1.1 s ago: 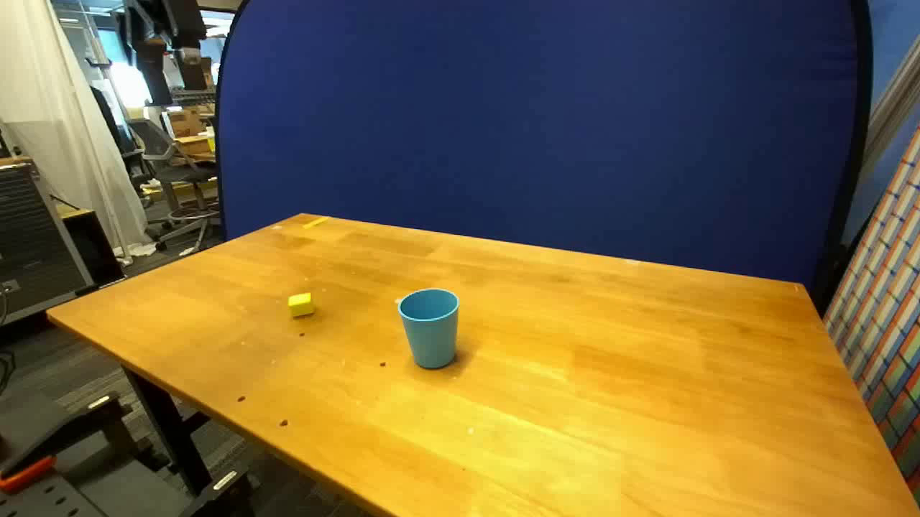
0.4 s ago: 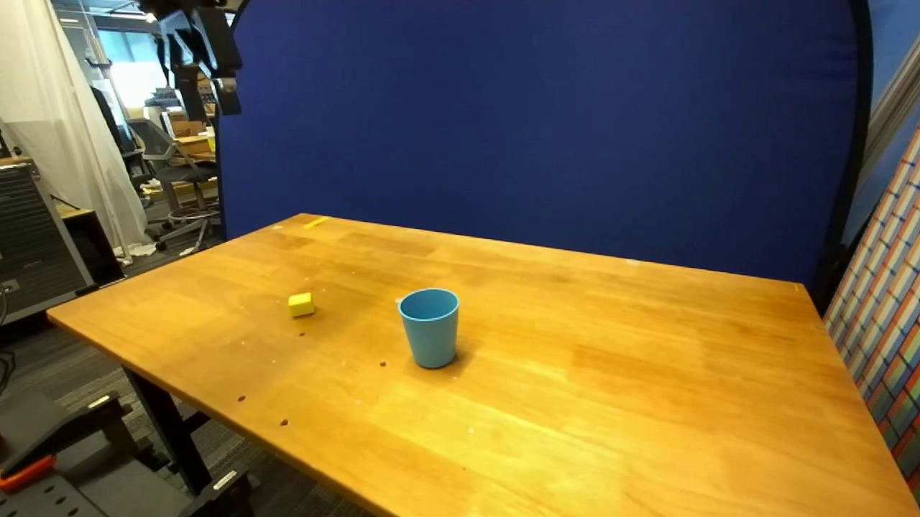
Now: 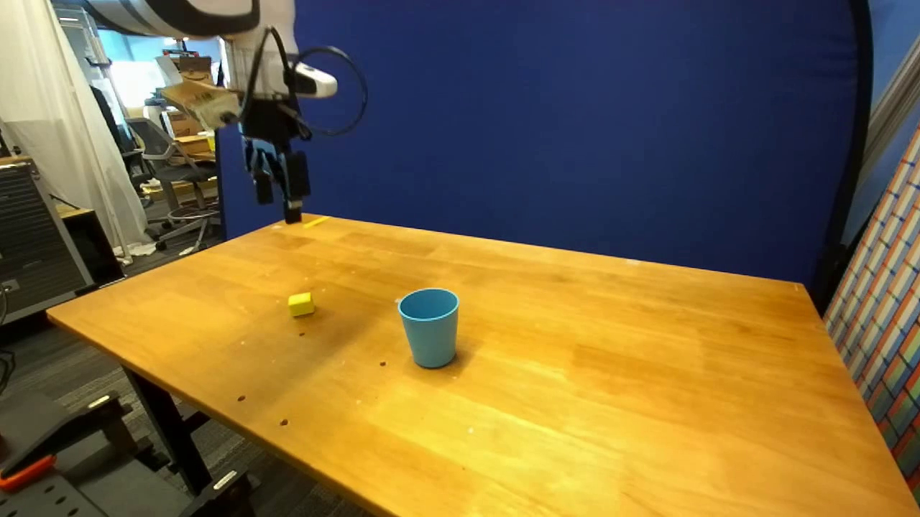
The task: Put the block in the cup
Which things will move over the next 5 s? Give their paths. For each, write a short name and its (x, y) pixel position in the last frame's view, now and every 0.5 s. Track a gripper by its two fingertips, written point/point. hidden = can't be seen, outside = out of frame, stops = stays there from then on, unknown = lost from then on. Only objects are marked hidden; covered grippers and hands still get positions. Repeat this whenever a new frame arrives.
yellow block: (300, 304) (300, 304) (300, 304) (300, 304) (311, 299) (345, 279) (381, 253) (397, 264) hidden hidden hidden
gripper: (294, 221)/(267, 204) (311, 301)/(290, 275) (314, 323)/(297, 296) (291, 327)/(285, 302) (300, 313)/(298, 306) (333, 300)/(334, 293) (370, 269)/(376, 261) (380, 283)/(392, 273) (390, 296)/(404, 286) (395, 293)/(419, 274) (349, 277)/(377, 251)

